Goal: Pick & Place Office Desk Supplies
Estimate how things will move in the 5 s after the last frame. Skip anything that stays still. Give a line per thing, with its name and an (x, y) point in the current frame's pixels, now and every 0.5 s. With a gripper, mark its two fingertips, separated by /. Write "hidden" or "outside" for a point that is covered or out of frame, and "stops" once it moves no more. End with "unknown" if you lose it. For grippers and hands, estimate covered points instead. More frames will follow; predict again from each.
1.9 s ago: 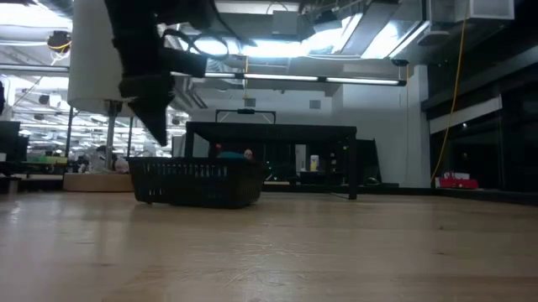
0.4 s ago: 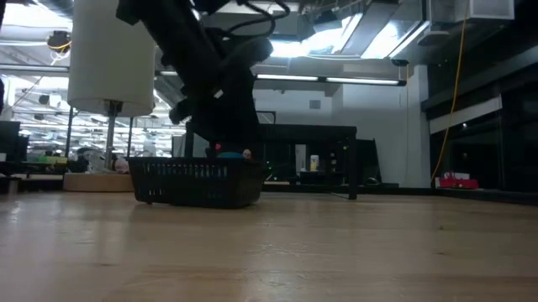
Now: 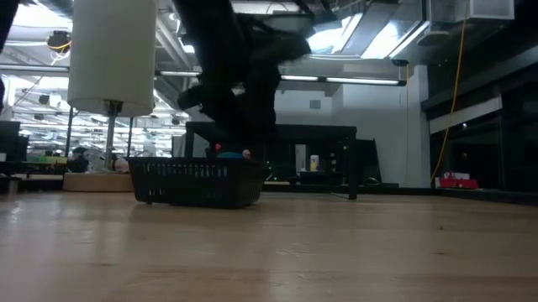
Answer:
black plastic basket: (198, 181) (198, 181) (225, 181) (186, 134) (166, 62) (186, 41) (226, 70) (228, 86) (220, 104) (217, 113) (217, 112)
robot's left gripper: (256, 147)/(273, 143) (249, 170)/(266, 174) (247, 177)/(249, 178) (206, 152)/(206, 152) (138, 49)/(138, 49) (178, 29)/(177, 29) (230, 59)/(230, 59) (218, 81)/(218, 81) (211, 103)/(211, 103) (211, 116)/(211, 116) (212, 114)/(211, 114)
robot's right gripper: outside/(363, 1) outside/(370, 4) outside/(366, 0) outside outside outside outside outside outside (321, 1)/(329, 1) (320, 6)/(327, 5)

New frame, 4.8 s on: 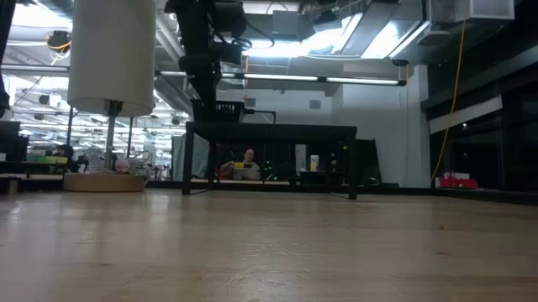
robot's left gripper: (212, 115)/(212, 115) (210, 113)/(210, 113) (208, 113)/(208, 113) (221, 92)/(221, 91) (216, 57)/(213, 55) outside outside outside outside outside outside
robot's right gripper: (320, 5)/(327, 5) (319, 6)/(327, 5) (319, 6)/(327, 5) (319, 6)/(327, 6) (319, 6)/(327, 6) (319, 8)/(326, 7) (314, 5)/(321, 5) outside (291, 1)/(297, 7) stops

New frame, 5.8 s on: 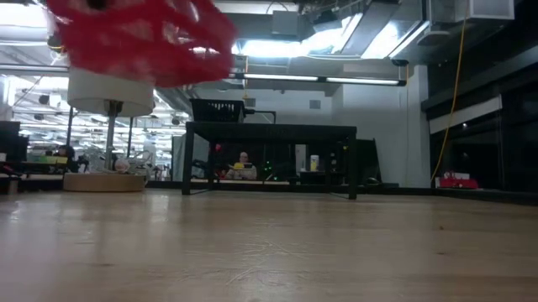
black plastic basket: (218, 112) (218, 112) (218, 112) (218, 112) (218, 112) (218, 112) (218, 112) (217, 112) (216, 112) (213, 111) (207, 112)
red plastic basket: (141, 34) (242, 41) (279, 47) (281, 60) (280, 70) (277, 79) (274, 88) (271, 98) (267, 103) (264, 109) (266, 112)
robot's left gripper: (108, 7)/(107, 7) (234, 24)/(234, 24) (269, 29)/(269, 29) (277, 44)/(277, 44) (269, 66)/(269, 66) (274, 73)/(274, 73) (272, 79)/(272, 79) (270, 99)/(270, 99) (264, 101)/(264, 101) (265, 108)/(265, 108) (266, 108)/(267, 109)
robot's right gripper: outside/(293, 4) outside outside outside outside outside outside outside outside stops

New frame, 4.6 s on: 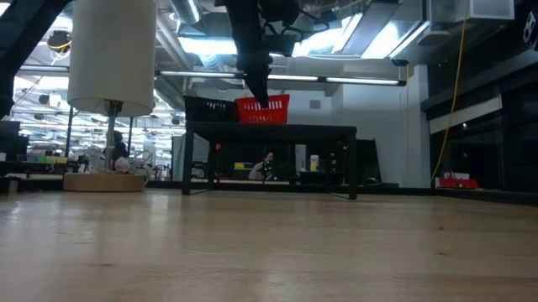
robot's left gripper: (263, 110)/(263, 110) (267, 108)/(267, 109) (270, 101)/(270, 103) (275, 38)/(277, 38) (222, 19)/(222, 19) (220, 42)/(220, 42) (207, 69)/(207, 69) (216, 87)/(216, 87) (220, 99)/(220, 99) (222, 109)/(222, 109) (222, 115)/(222, 115)

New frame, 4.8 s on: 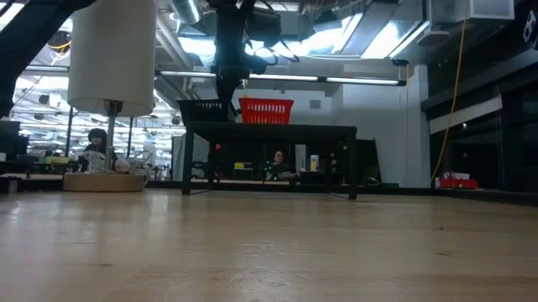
black plastic basket: (207, 112) (210, 111) (214, 110) (217, 110) stops
robot's left gripper: (223, 114)/(223, 114) (230, 115)/(230, 115) (234, 115)/(234, 115) (237, 114)/(237, 114) (231, 114)/(231, 114) (230, 117)/(230, 117) (232, 129)/(232, 129) (235, 128)/(235, 128) (239, 128)/(239, 128) (235, 127)/(235, 127) (236, 113)/(236, 113)

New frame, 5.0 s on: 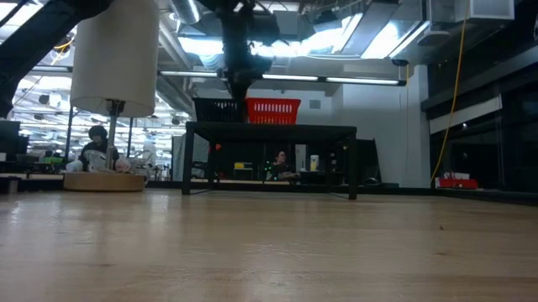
robot's left gripper: (236, 113)/(236, 113) (281, 41)/(281, 41) outside outside outside (97, 4)/(95, 2) (31, 42)/(5, 28) (24, 86)/outside (34, 90)/(9, 81) (39, 94)/(14, 85) (34, 107)/(9, 98)
robot's right gripper: outside outside outside outside outside outside/(388, 16) (453, 126)/(459, 137) (492, 139)/(509, 159) (443, 61)/(453, 98) (510, 94)/(528, 112) outside

